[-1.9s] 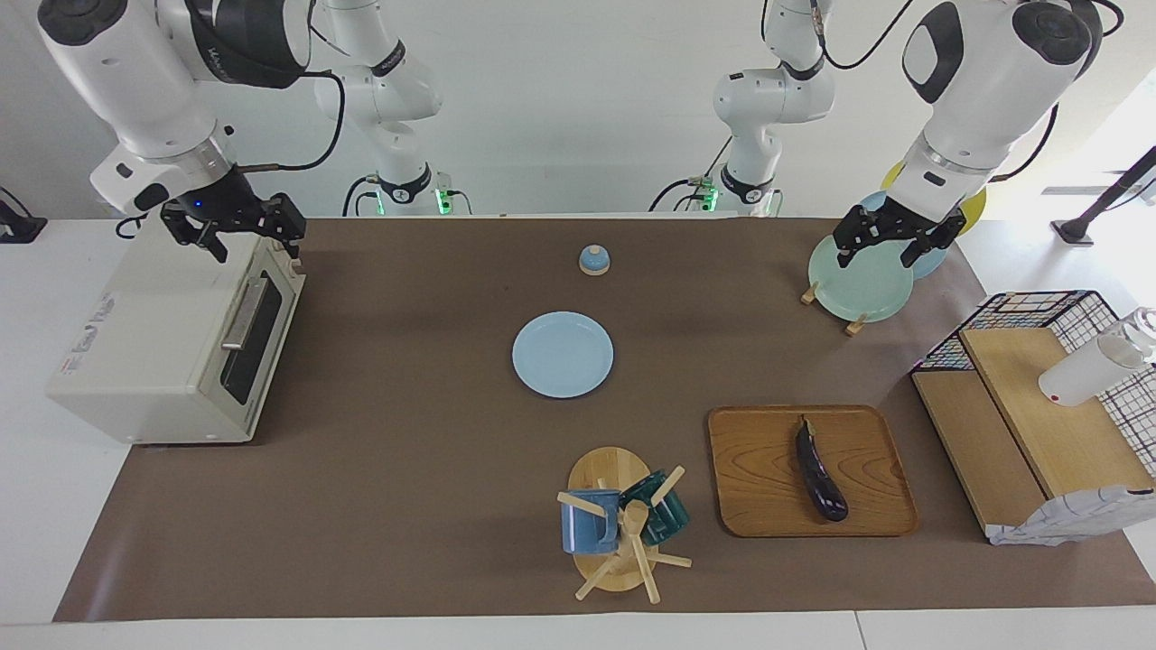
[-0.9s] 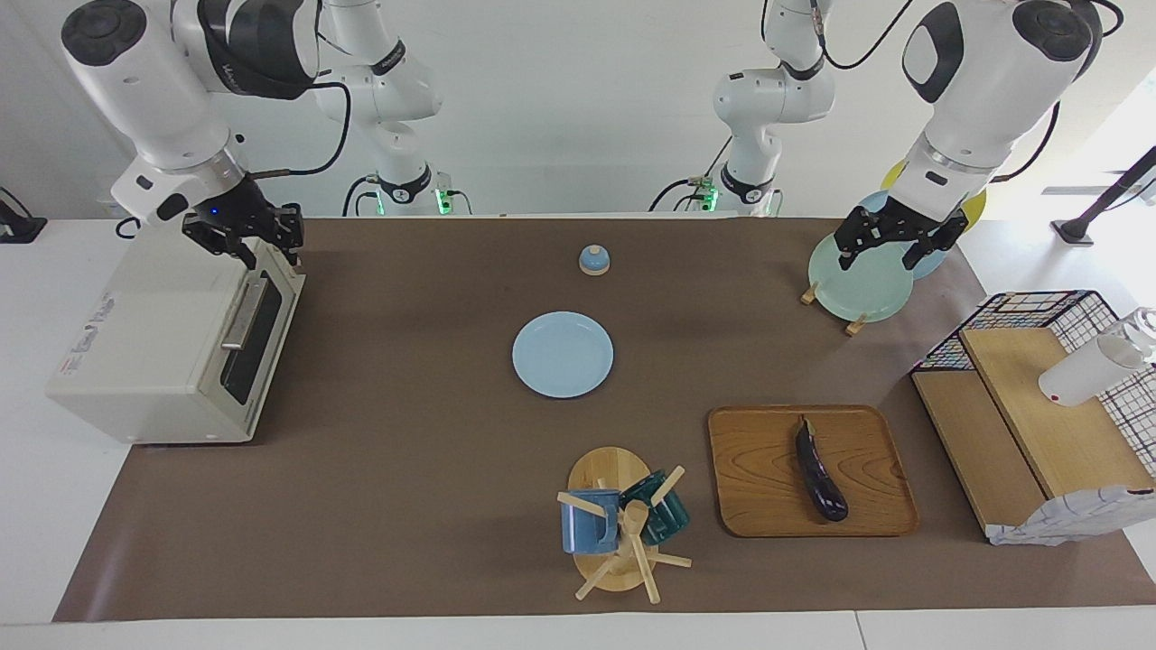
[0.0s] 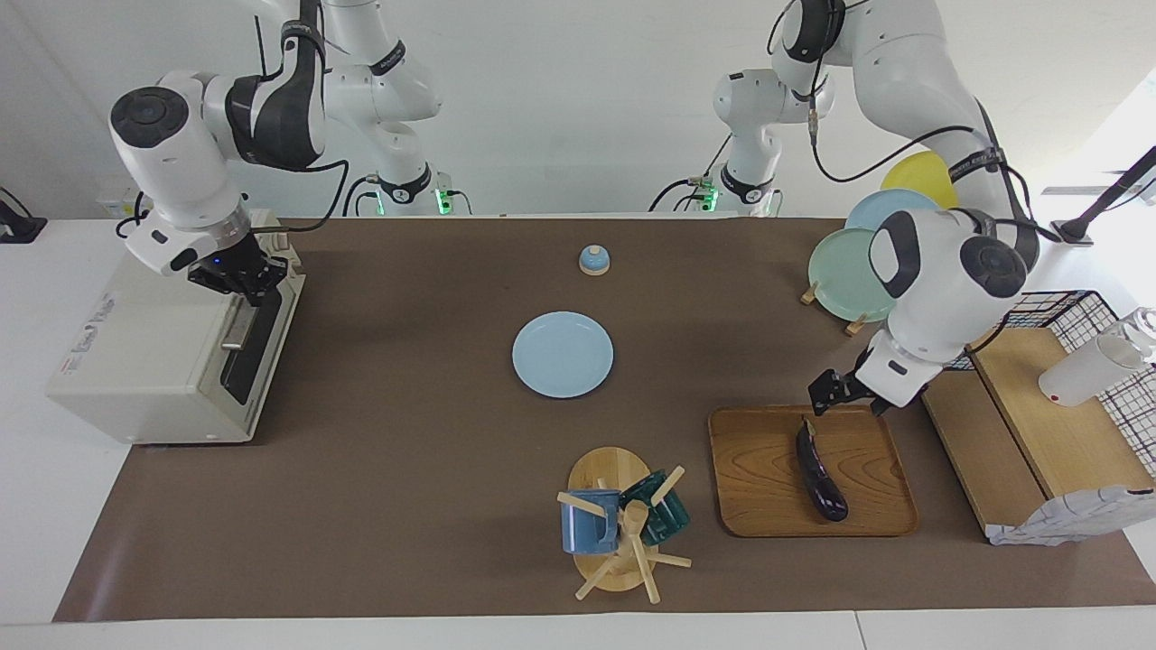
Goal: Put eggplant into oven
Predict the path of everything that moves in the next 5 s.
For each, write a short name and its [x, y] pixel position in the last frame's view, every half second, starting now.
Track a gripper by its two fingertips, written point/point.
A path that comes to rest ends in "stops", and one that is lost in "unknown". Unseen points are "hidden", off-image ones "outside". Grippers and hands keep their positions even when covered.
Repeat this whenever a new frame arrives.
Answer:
dark purple eggplant: [820, 473] [820, 473] [820, 473] [820, 473] [816, 474] [822, 451] [764, 367] [622, 336] [570, 334] [567, 341] [571, 352]
oven door with glass window: [258, 339] [258, 339] [264, 341] [285, 347] [306, 360] stops
robot's left gripper: [823, 411]/[876, 410] [807, 475]/[859, 476] [792, 478]/[846, 482] [785, 477]/[836, 482] [800, 479]/[821, 482] [809, 453]/[829, 455] [747, 367]/[767, 366] [607, 345]/[627, 344] [554, 344]/[571, 345] [555, 352]/[572, 352] [555, 352]/[599, 352]
robot's right gripper: [255, 302]/[256, 302] [247, 304]/[248, 304] [267, 307]/[267, 307] [326, 328]/[327, 328] [360, 358]/[361, 357] [368, 368]/[369, 368] [399, 369]/[399, 369] [394, 372]/[409, 372] [386, 372]/[416, 372] stops

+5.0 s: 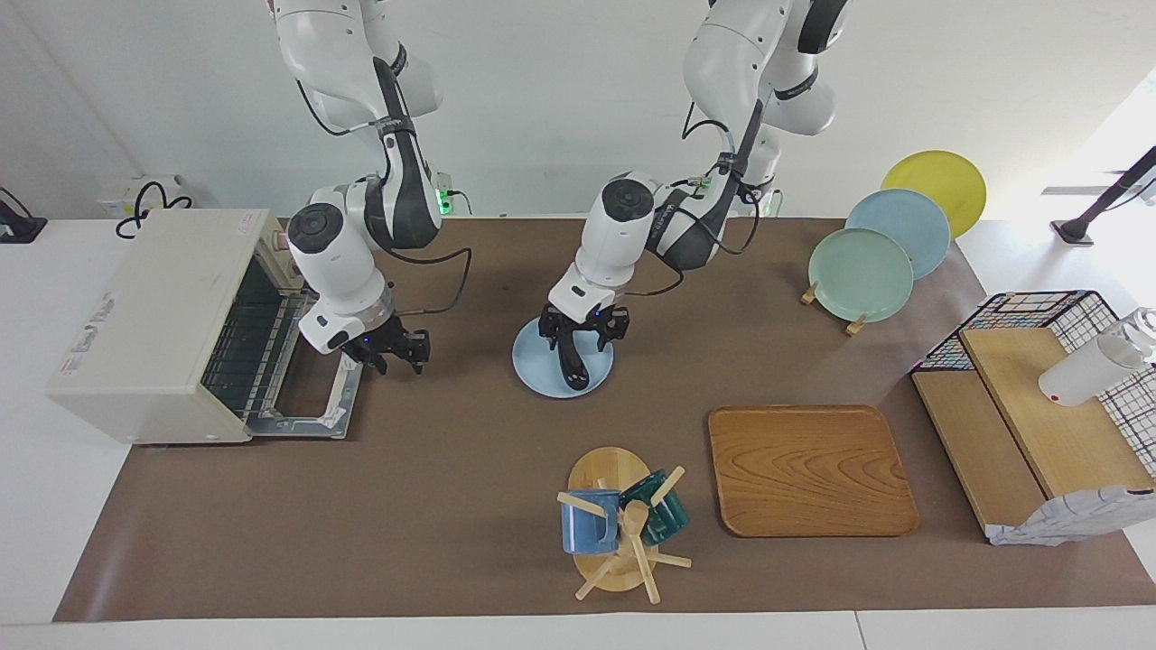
dark purple eggplant: [571, 352] [571, 352] [571, 352] [571, 352] [571, 352] [526, 343] [364, 345] [265, 348] [235, 352] [229, 350] [258, 341]
light blue plate: [562, 354] [562, 354] [562, 354] [562, 354] [561, 354] [530, 347] [385, 346] [291, 347] [263, 349] stops
robot's left gripper: [553, 352]/[595, 353] [687, 333]/[740, 334] [807, 305]/[864, 305] [814, 251]/[872, 251] [816, 262]/[876, 262] [811, 271]/[870, 272] [808, 271]/[866, 272] [810, 271]/[868, 271] stops
robot's right gripper: [385, 372]/[417, 371] [430, 354]/[482, 349] [573, 332]/[624, 335] [595, 350]/[634, 353] [598, 354]/[617, 355] [581, 344]/[583, 344] [433, 348]/[435, 348] [340, 326]/[341, 326] [306, 335]/[308, 335] [307, 333]/[310, 333] [307, 333]/[336, 328]

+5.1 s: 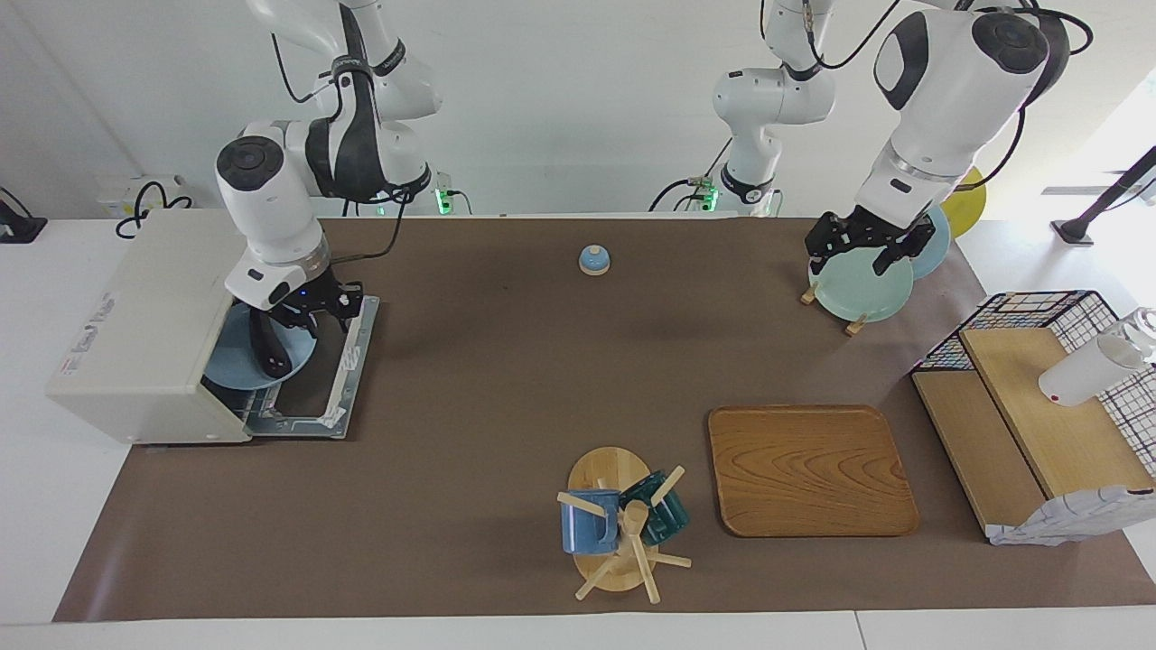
dark purple eggplant: [266, 339] [255, 339] [262, 339] [269, 338] [266, 338] [250, 340] [228, 343] hidden hidden hidden hidden
light blue plate: [258, 345] [258, 345] [258, 345] [258, 345] [258, 345] [242, 343] [218, 341] stops
oven door with glass window: [312, 365] [312, 365] [312, 365] [312, 365] [312, 365] [294, 356] [267, 342] stops
robot's right gripper: [315, 335]/[343, 330] [375, 357]/[376, 357] [381, 366]/[381, 365] [374, 367]/[374, 366] [369, 366]/[370, 366] [353, 354]/[353, 354] [275, 328]/[276, 328] [256, 293]/[257, 293] [274, 264]/[283, 263] [235, 257]/[298, 252] [222, 254]/[288, 249]

